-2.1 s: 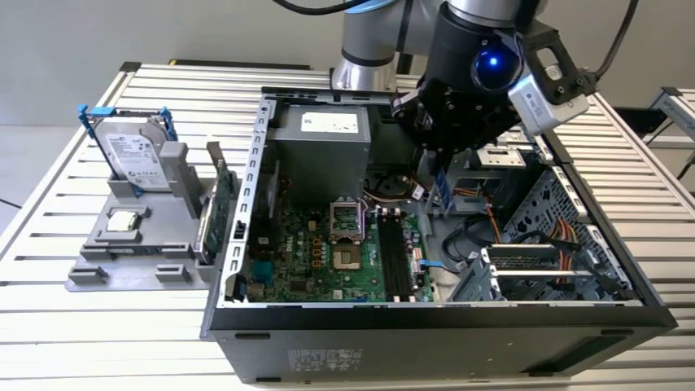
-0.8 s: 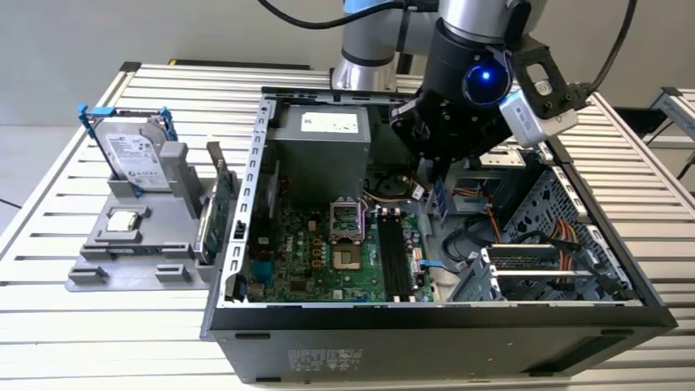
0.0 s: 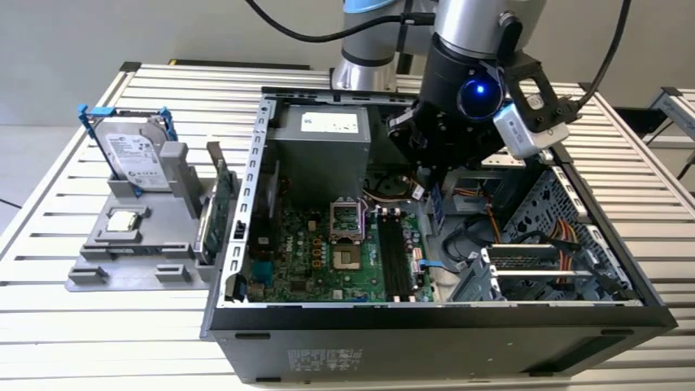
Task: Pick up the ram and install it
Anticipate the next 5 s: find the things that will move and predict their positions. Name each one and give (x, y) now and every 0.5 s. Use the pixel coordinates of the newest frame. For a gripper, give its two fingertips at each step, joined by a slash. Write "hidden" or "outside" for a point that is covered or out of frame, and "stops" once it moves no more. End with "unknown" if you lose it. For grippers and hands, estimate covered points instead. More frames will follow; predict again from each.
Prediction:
blue RAM stick: (437, 203) (435, 205) (434, 208) (433, 210) (432, 212) (430, 215) (429, 218) (427, 222) (425, 226) stops
gripper: (432, 186)/(432, 186) (430, 190)/(430, 190) (429, 192)/(429, 192) (429, 194)/(429, 194) (429, 195)/(429, 195) (427, 199)/(427, 199) (425, 202)/(425, 202) (423, 206)/(423, 206) (422, 210)/(422, 210) (420, 214)/(420, 214) (420, 216)/(420, 216)

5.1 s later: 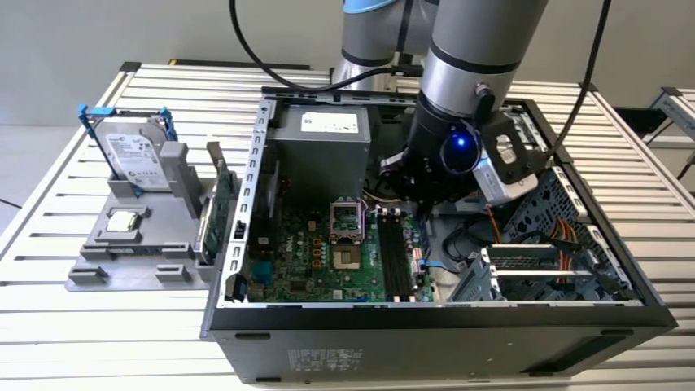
blue RAM stick: (424, 231) (423, 234) (422, 236) (421, 238) (419, 241) (417, 244) (416, 245) (416, 246) stops
gripper: (420, 217)/(420, 217) (420, 219)/(420, 219) (420, 222)/(420, 222) (419, 225)/(419, 225) (418, 227)/(418, 227) (417, 230)/(417, 230) (416, 232)/(416, 232) (416, 232)/(416, 232) (416, 233)/(416, 233) stops

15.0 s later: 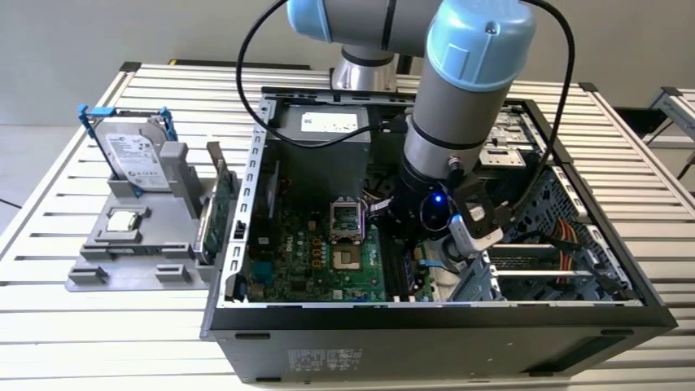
gripper: (407, 250)/(407, 250) (407, 250)/(407, 250) (407, 250)/(407, 250) (407, 250)/(407, 250) (407, 250)/(407, 250) (407, 250)/(407, 250) (438, 246)/(379, 244) stops

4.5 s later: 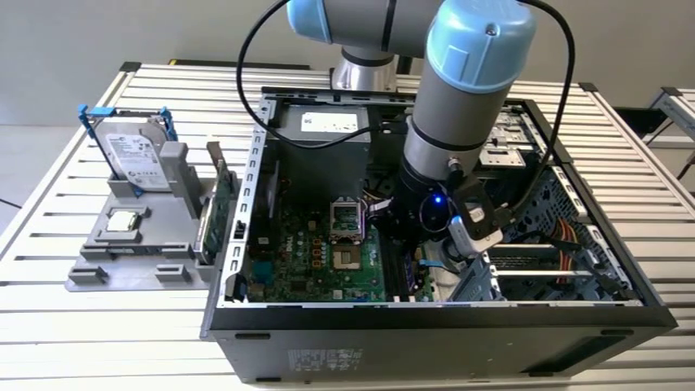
gripper: (438, 246)/(379, 244) (438, 246)/(379, 244) (438, 246)/(379, 244) (438, 246)/(379, 244) (442, 239)/(381, 237) (444, 234)/(382, 232) (444, 233)/(382, 231) (444, 233)/(382, 231) (411, 238)/(411, 238) stops

